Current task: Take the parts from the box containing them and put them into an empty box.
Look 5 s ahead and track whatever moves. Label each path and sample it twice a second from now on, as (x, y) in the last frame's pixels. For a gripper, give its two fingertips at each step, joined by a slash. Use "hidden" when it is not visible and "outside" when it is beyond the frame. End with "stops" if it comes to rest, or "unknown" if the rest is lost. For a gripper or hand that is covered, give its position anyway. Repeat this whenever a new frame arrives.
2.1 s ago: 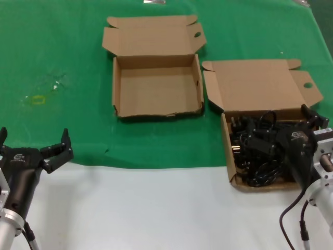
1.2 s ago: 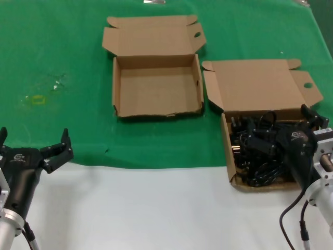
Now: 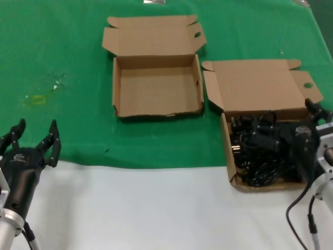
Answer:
black bundled power cord: (268, 137) (268, 137) (268, 137) (268, 137) (268, 137) (268, 137) (268, 137) (268, 137) (268, 137) (269, 135) (266, 120)
robot's left gripper: (19, 126)/(51, 126) (28, 124)/(43, 124) (34, 124)/(38, 123) stops
robot's right gripper: (255, 116)/(306, 102) (247, 110)/(293, 81) (251, 131)/(280, 84) (269, 157)/(276, 104) (280, 157)/(274, 105) (283, 158)/(272, 109) (283, 161)/(272, 115) (278, 158)/(270, 124) (276, 154)/(272, 136) (277, 145)/(275, 136) (275, 126)/(274, 118)

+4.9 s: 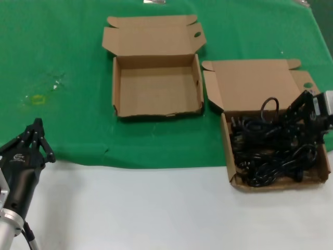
black bundled power cord: (270, 125) (251, 101) (219, 87) (190, 78) (164, 74) (157, 79) (159, 79) (160, 83) (161, 86) (163, 90) (163, 90)
robot's right gripper: (278, 131)/(277, 123) (255, 107)/(254, 100) (222, 91)/(221, 83) (190, 85)/(190, 78) (165, 80)/(165, 73) (157, 85)/(157, 78) (157, 85)/(157, 79) (159, 85)/(159, 74) (160, 89)/(160, 62) (166, 88)/(168, 48) (169, 91)/(172, 44)

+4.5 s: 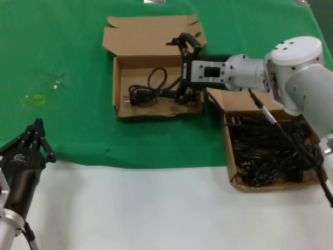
robot's left gripper: (34, 124)/(38, 123) (34, 124)/(38, 123) (27, 124)/(44, 124) (18, 127)/(52, 126) (6, 131)/(60, 129) (2, 133)/(63, 131) stops
robot's right gripper: (166, 88)/(168, 48) (169, 91)/(172, 44) (168, 101)/(183, 56) (178, 108)/(203, 70) (196, 114)/(232, 84) (223, 119)/(267, 98) (251, 121)/(302, 110) stops

